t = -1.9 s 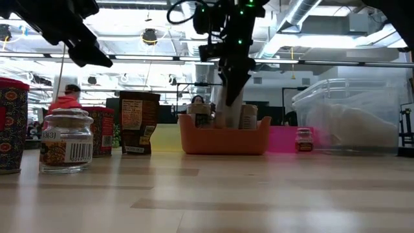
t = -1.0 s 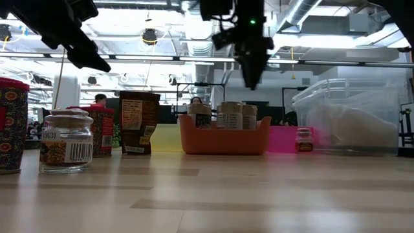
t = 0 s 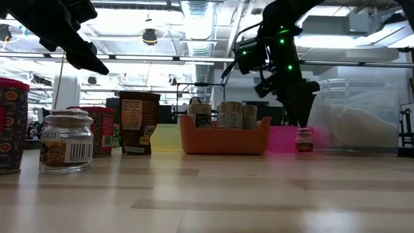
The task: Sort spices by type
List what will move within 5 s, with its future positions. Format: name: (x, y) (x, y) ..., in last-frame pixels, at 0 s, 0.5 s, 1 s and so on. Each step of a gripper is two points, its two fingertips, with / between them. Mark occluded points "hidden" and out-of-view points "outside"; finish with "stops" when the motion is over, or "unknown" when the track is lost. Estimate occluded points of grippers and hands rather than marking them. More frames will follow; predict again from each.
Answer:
small glass jar of orange-brown spice: (304, 140) (304, 140) (302, 141) (299, 141) (301, 141) (302, 142) (273, 124) (236, 101) (200, 72) (213, 71) (246, 97)
robot's left gripper: (107, 71)/(93, 55) (106, 72)/(92, 56) (105, 74)/(90, 59) (106, 73)/(92, 56) (105, 74)/(91, 58) (105, 74)/(90, 58) (105, 74)/(90, 58) (110, 67)/(97, 49) (121, 71)/(114, 57) (124, 69)/(119, 60) (124, 69)/(118, 62)
robot's right gripper: (305, 127)/(295, 122) (315, 131)/(303, 126) (314, 132)/(301, 126) (300, 114)/(288, 109) (297, 126)/(290, 123) (306, 139)/(298, 135) (298, 132)/(292, 129) (247, 101)/(244, 100) (196, 53)/(196, 55) (211, 63)/(212, 61) (255, 92)/(259, 90)

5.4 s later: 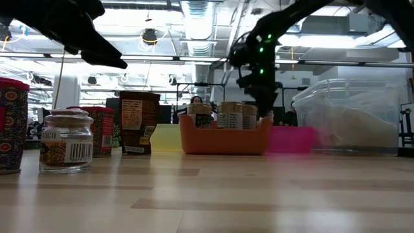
small glass jar of orange-brown spice: (265, 120) (268, 128) hidden hidden hidden hidden hidden hidden hidden hidden hidden
glass jar of seeds with barcode label: (67, 140) (67, 140) (67, 140) (67, 140) (67, 140) (67, 140) (67, 140) (69, 140) (74, 140) (83, 140) (86, 140)
robot's left gripper: (126, 65)/(121, 57) (125, 68)/(120, 60) (125, 68)/(119, 61) (119, 65)/(100, 50) (116, 68)/(103, 54) (106, 60)/(96, 46) (106, 60)/(96, 47) (105, 63)/(97, 51) (105, 63)/(97, 51) (104, 64)/(96, 52) (103, 66)/(94, 54)
robot's right gripper: (263, 117)/(267, 115) (269, 126)/(272, 123) (269, 127)/(273, 123) (249, 75)/(253, 73) (165, 58)/(171, 63) (77, 61)/(96, 73) (34, 32)/(65, 58) (43, 110)/(73, 112) (69, 125)/(86, 123) (106, 144)/(112, 142) (102, 91)/(114, 98)

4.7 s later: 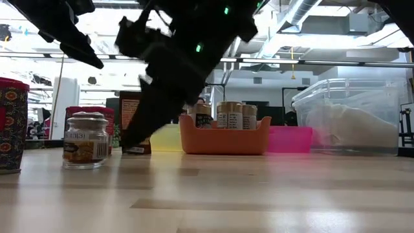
glass jar of seeds with barcode label: (86, 140) (86, 140) (86, 140) (143, 137) (199, 134) (250, 133) (278, 140) (290, 142) (292, 143) (295, 143) (297, 121)
robot's left gripper: (102, 66)/(94, 54) (103, 67)/(94, 55) (103, 67)/(94, 56) (102, 68)/(94, 56) (102, 86)/(95, 76) (103, 81)/(93, 66) (104, 79)/(94, 66) (105, 78)/(95, 65) (106, 78)/(95, 65) (103, 81)/(92, 69) (103, 81)/(91, 70)
robot's right gripper: (124, 143)/(129, 141) (79, 91)/(96, 97) (63, 138)/(83, 132) (99, 128)/(108, 127) (190, 127)/(191, 126) (244, 137)/(248, 137) (270, 143)/(271, 141) (286, 133)/(282, 133) (297, 154)/(281, 149) (305, 155)/(288, 151) (315, 138)/(301, 134)

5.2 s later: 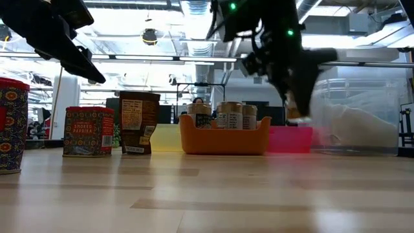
glass jar of seeds with barcode label: (297, 106) (280, 101) (277, 110) hidden hidden hidden hidden hidden hidden hidden hidden
robot's right gripper: (305, 113)/(293, 110) (276, 108)/(272, 105) (282, 124)/(280, 122) (283, 132)/(280, 128) (274, 123)/(275, 120) (274, 142)/(277, 138) (275, 146)/(278, 143) (276, 133)/(277, 131) (280, 130)/(281, 130) (266, 137)/(276, 136) (275, 149)/(284, 147)

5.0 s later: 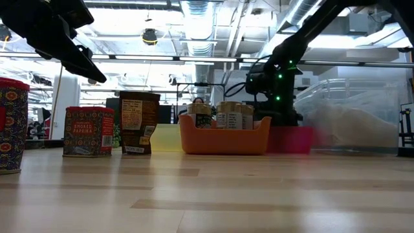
small glass jar of orange-brown spice: hidden hidden hidden (252, 86) (238, 72) (214, 49) (193, 31) (185, 28) stops
robot's left gripper: (105, 79)/(93, 68) (105, 79)/(93, 68) (105, 80)/(93, 69) (108, 76)/(97, 63) (127, 58)/(115, 42) (163, 39)/(157, 46) (173, 24)/(173, 39) (177, 8)/(174, 38) (183, 8)/(180, 37) (184, 11)/(179, 34) (184, 12)/(179, 30)
robot's right gripper: (275, 149)/(284, 147) (281, 150)/(286, 148) (278, 140)/(283, 138) (264, 105)/(270, 105) (217, 71)/(222, 76) (194, 36)/(203, 48) (179, 22)/(189, 38) (173, 22)/(183, 39) (172, 20)/(181, 37) (171, 19)/(181, 37) (170, 22)/(181, 43)

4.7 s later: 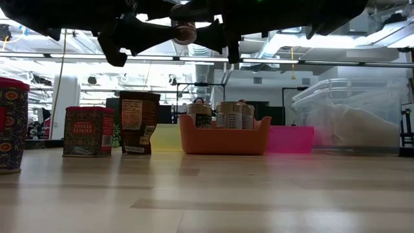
small glass jar of orange-brown spice: (184, 27) (184, 31) (177, 46) (169, 61) (168, 66) (166, 71) (165, 73) (164, 73) (172, 75) (210, 88) (247, 101)
robot's left gripper: (184, 11)/(179, 32) (184, 17)/(178, 35) (177, 48)/(163, 71) (175, 46)/(160, 71) (171, 57)/(154, 83) (171, 57)/(154, 82) (170, 58)/(152, 83) (172, 60)/(154, 84) (173, 57)/(155, 86) (168, 51)/(152, 81) (164, 63)/(151, 78)
robot's right gripper: (171, 18)/(180, 37) (170, 22)/(182, 44) (178, 47)/(191, 68) (172, 46)/(183, 69) (153, 56)/(167, 76) (151, 70)/(166, 90) (151, 71)/(163, 87) (151, 71)/(161, 84) (152, 72)/(162, 86) (192, 59)/(199, 72) (253, 85)/(261, 85)

